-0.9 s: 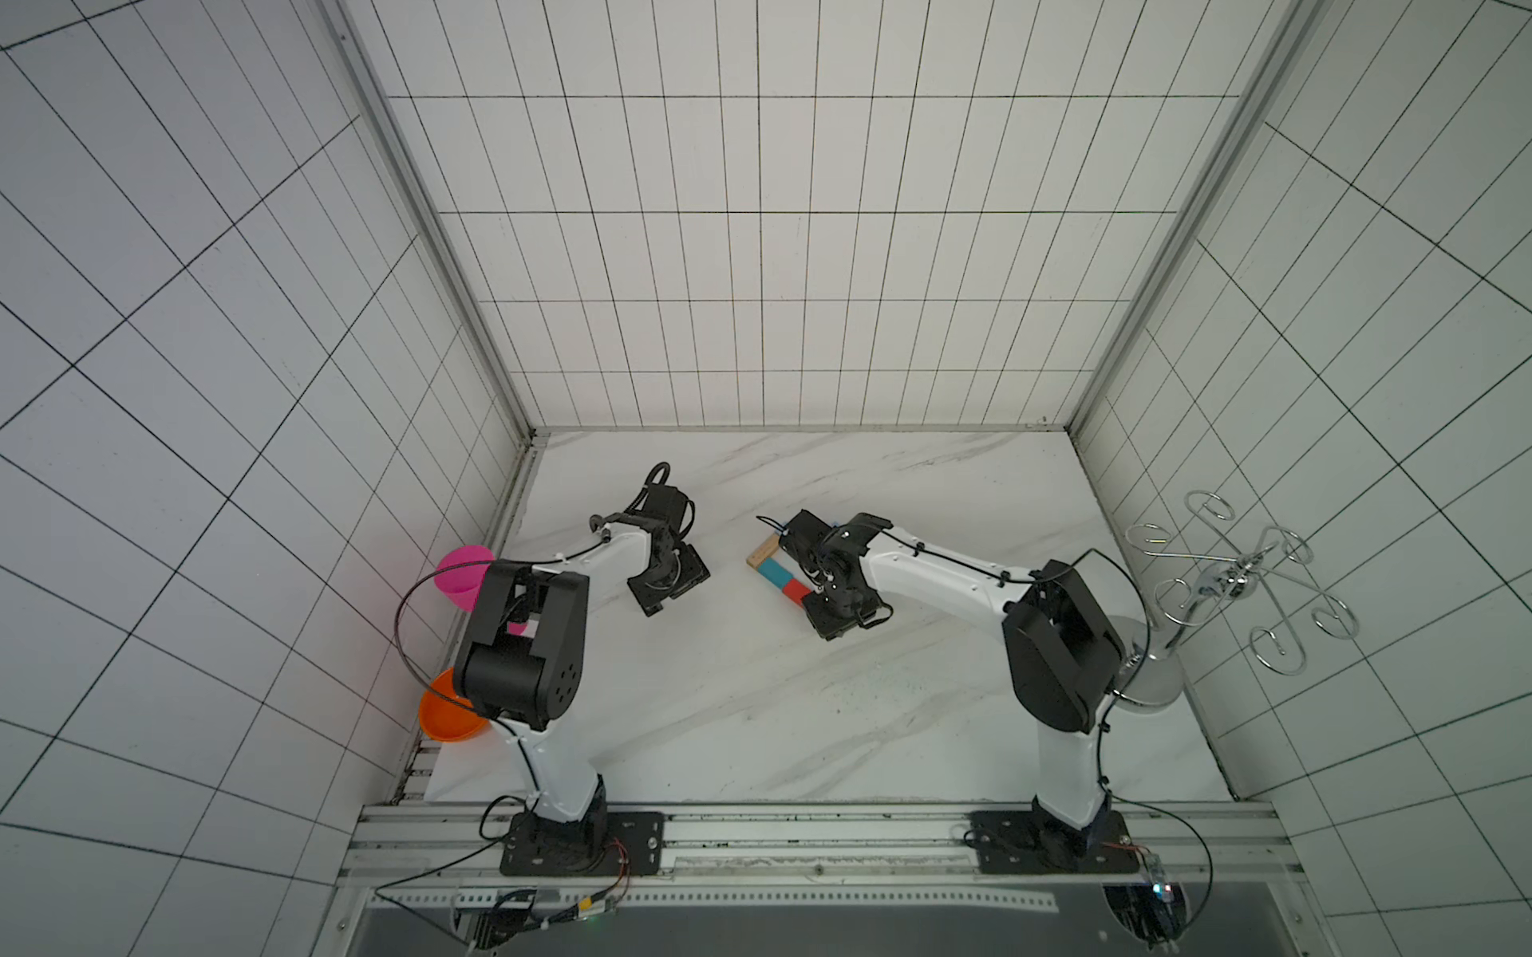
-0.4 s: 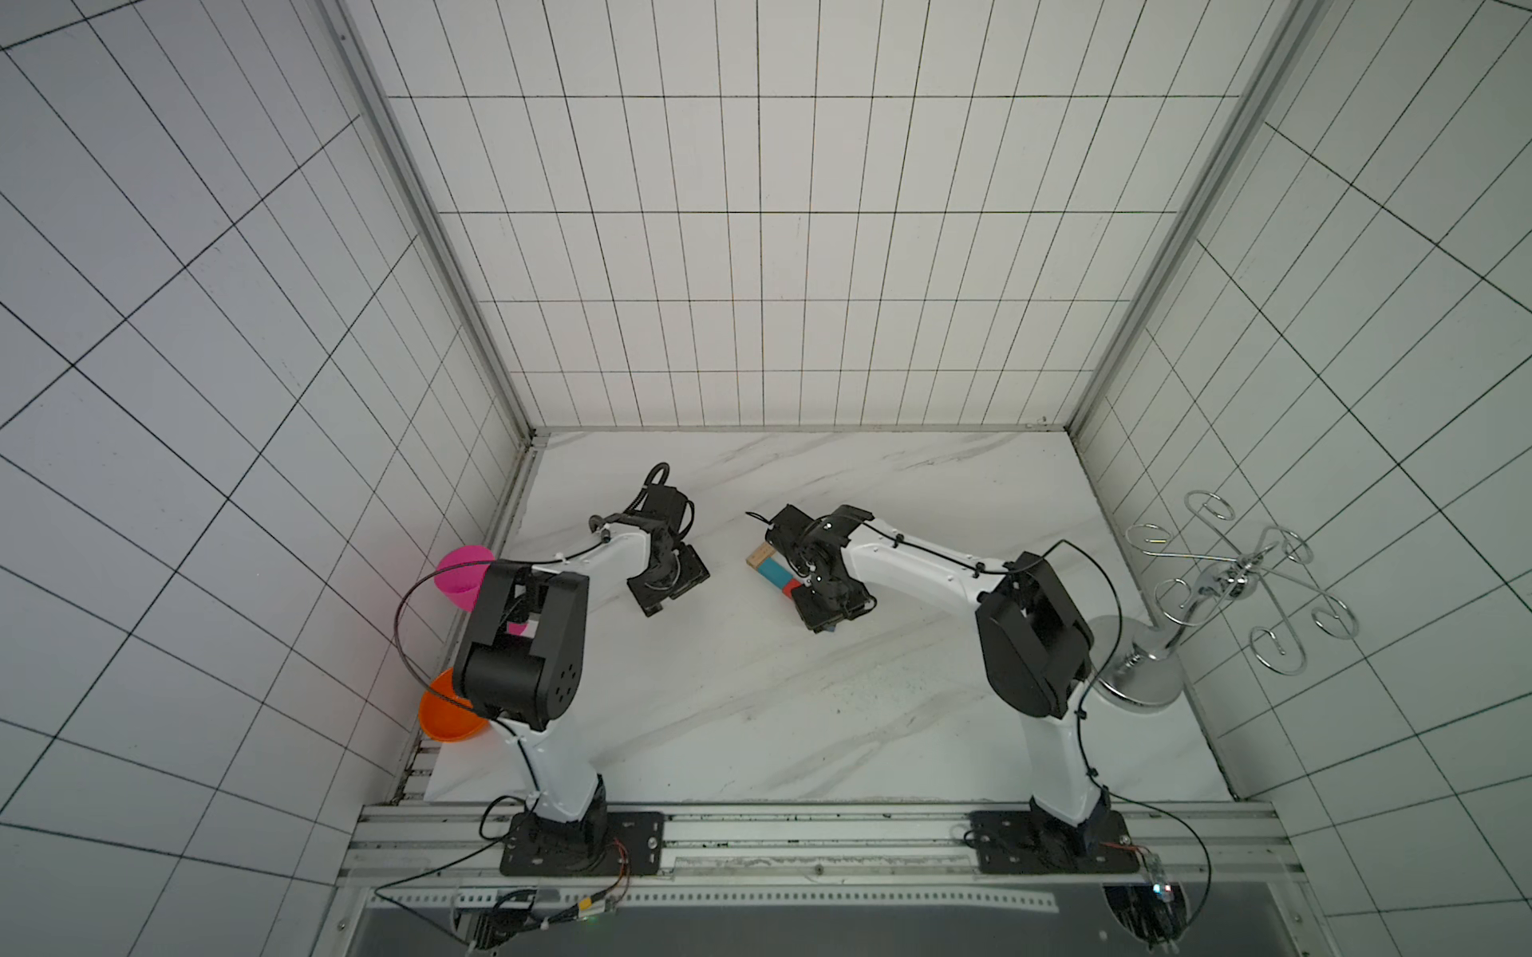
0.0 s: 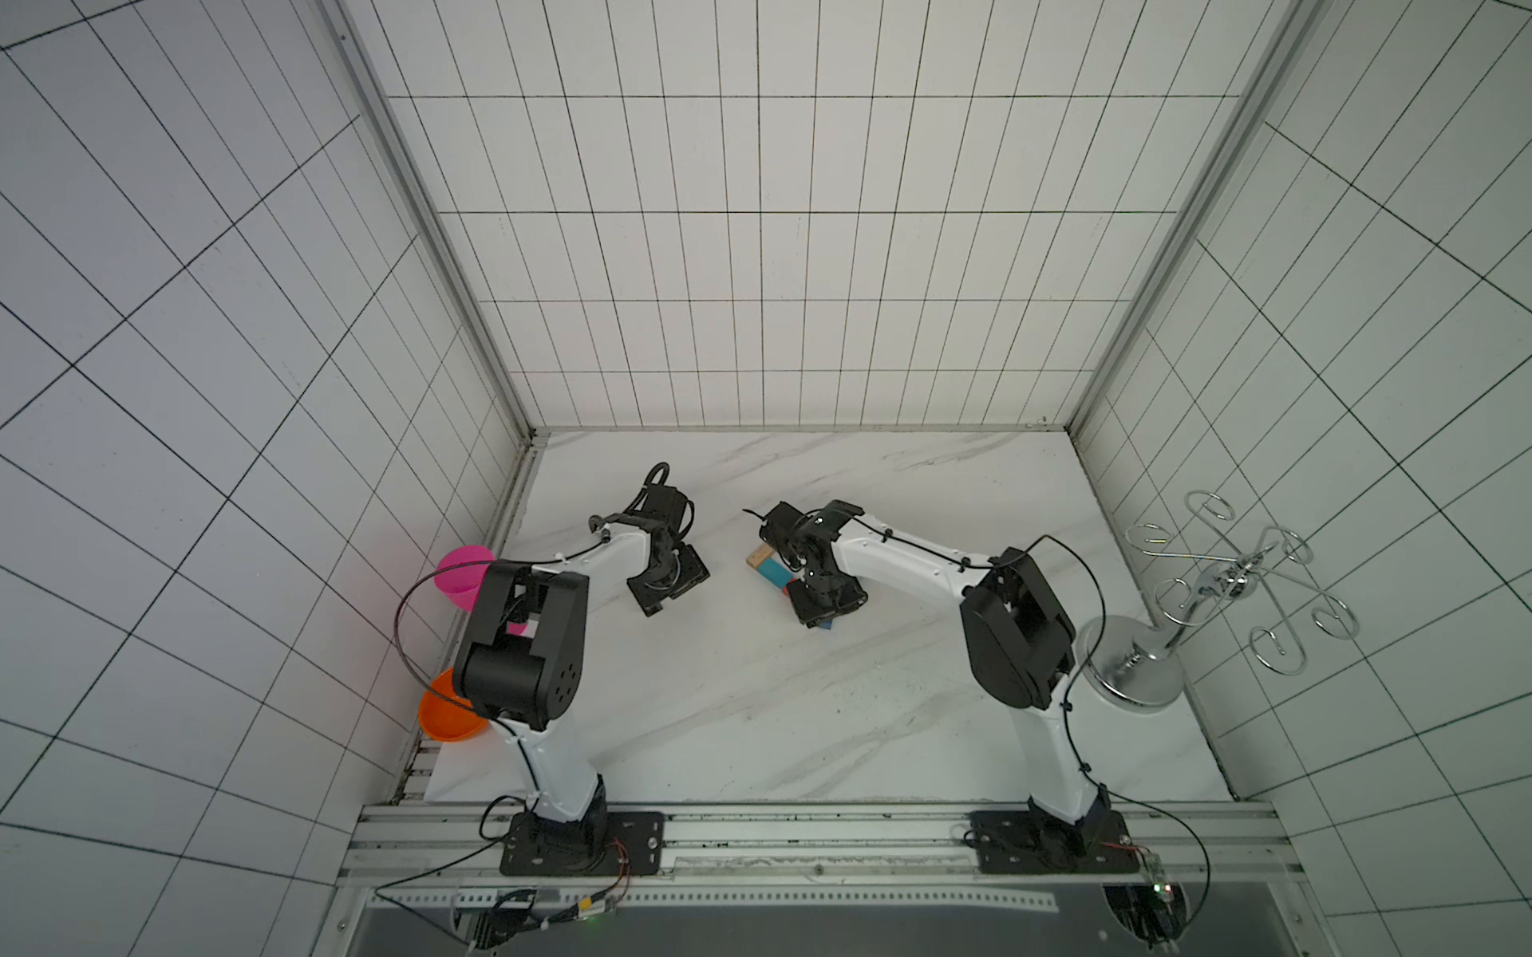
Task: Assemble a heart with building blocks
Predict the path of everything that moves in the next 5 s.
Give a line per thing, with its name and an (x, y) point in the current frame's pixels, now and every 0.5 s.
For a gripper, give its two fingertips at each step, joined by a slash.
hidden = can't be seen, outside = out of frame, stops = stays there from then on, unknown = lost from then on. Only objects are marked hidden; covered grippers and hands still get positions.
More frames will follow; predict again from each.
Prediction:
robot's right gripper: (816, 620)/(837, 612) (821, 616)/(842, 611) (817, 615)/(839, 611) (818, 613)/(843, 609) (811, 610)/(848, 605) (821, 568)/(842, 565) (853, 518)/(854, 518) (851, 536)/(852, 536) (851, 546)/(851, 546) stops

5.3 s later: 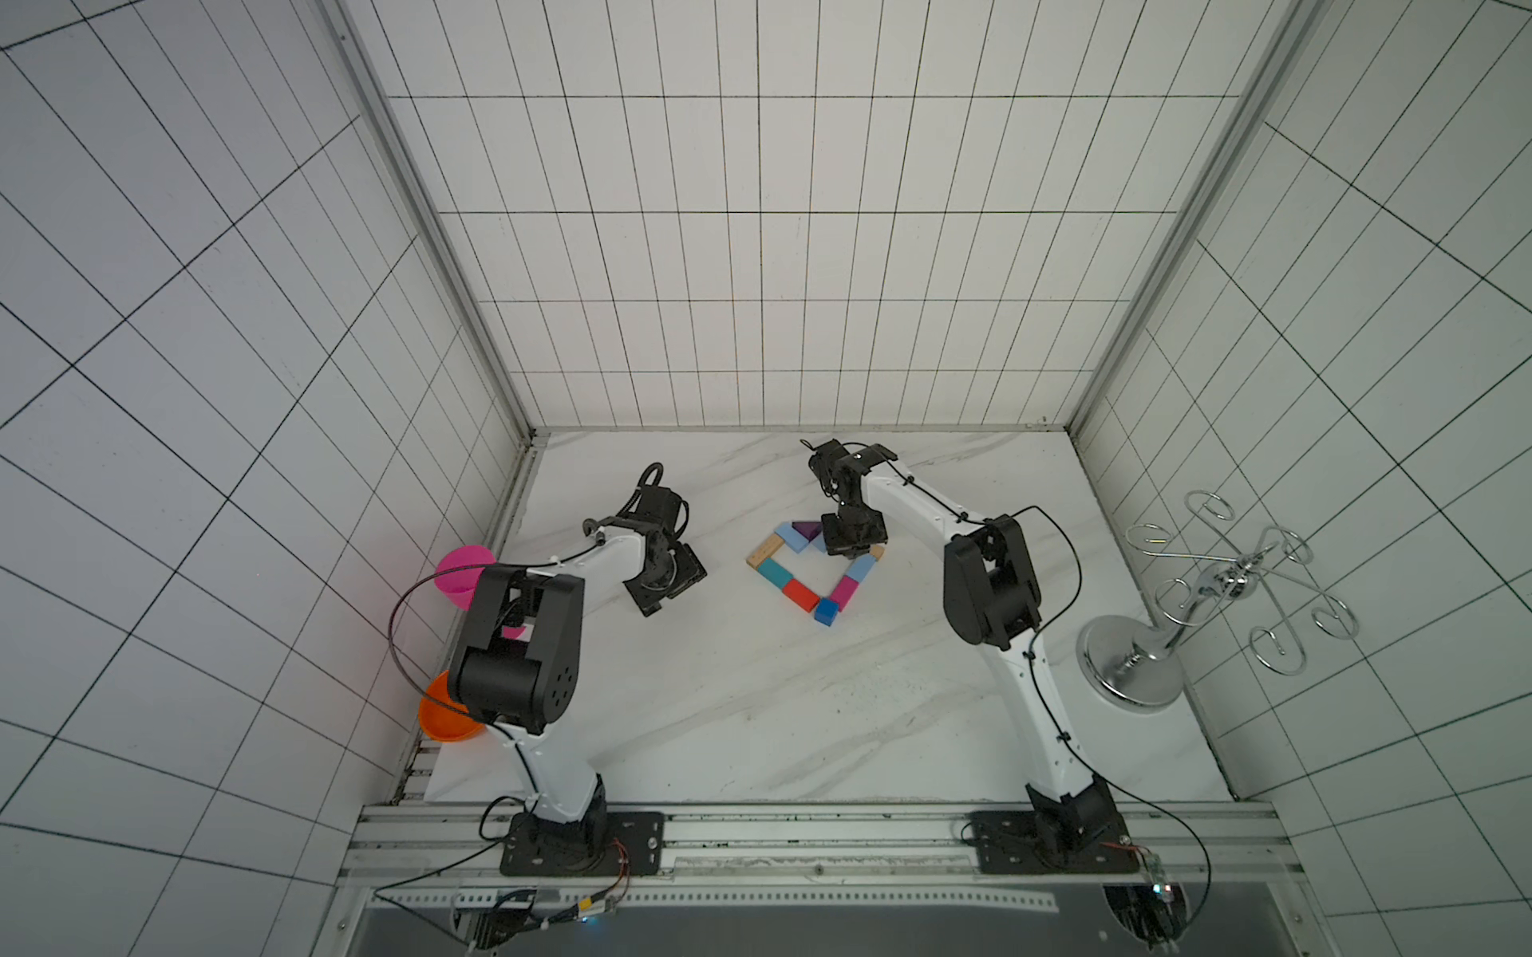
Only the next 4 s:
robot's left gripper: (661, 603)/(695, 579) (661, 603)/(695, 579) (661, 603)/(695, 579) (661, 603)/(695, 579) (660, 603)/(695, 579) (617, 557)/(651, 529) (541, 579)/(577, 551) (577, 546)/(618, 534) (565, 552)/(620, 534)
robot's right gripper: (851, 555)/(851, 555) (851, 555)/(852, 555) (851, 555)/(852, 555) (851, 555)/(852, 555) (839, 549)/(860, 547) (848, 460)/(885, 462) (994, 551)/(1055, 562) (981, 550)/(1039, 555) (972, 554)/(1027, 556)

